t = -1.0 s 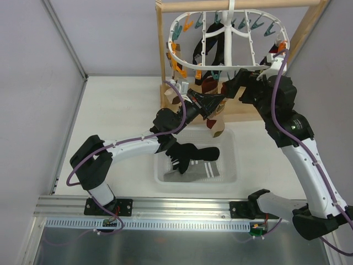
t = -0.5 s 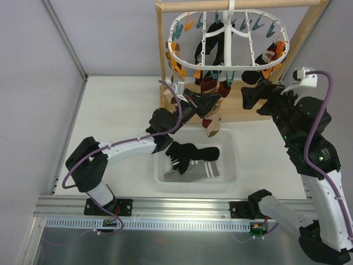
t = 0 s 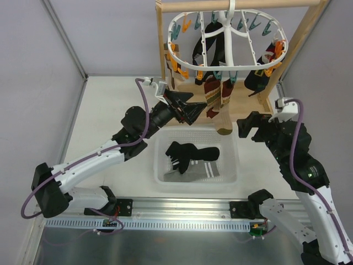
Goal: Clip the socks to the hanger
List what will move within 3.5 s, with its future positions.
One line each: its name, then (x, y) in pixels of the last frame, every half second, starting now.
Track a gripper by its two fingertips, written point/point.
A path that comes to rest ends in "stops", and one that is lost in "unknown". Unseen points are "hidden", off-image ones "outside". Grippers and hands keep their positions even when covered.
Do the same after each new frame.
maroon and beige striped sock: (224, 108) (224, 108) (225, 105) (229, 102) stops
robot's left gripper: (192, 93)/(206, 102) (166, 120)/(181, 126) (166, 127)/(181, 133) (166, 128)/(181, 133) (164, 127)/(180, 132) (153, 111)/(169, 113) (140, 137)/(155, 139) (139, 138)/(154, 138)
robot's right gripper: (239, 120)/(261, 120) (223, 137)/(239, 135) (225, 125)/(233, 124) (233, 109)/(241, 110) (235, 121)/(255, 123) (240, 139)/(259, 139) (240, 151)/(258, 152) (241, 153)/(258, 155)

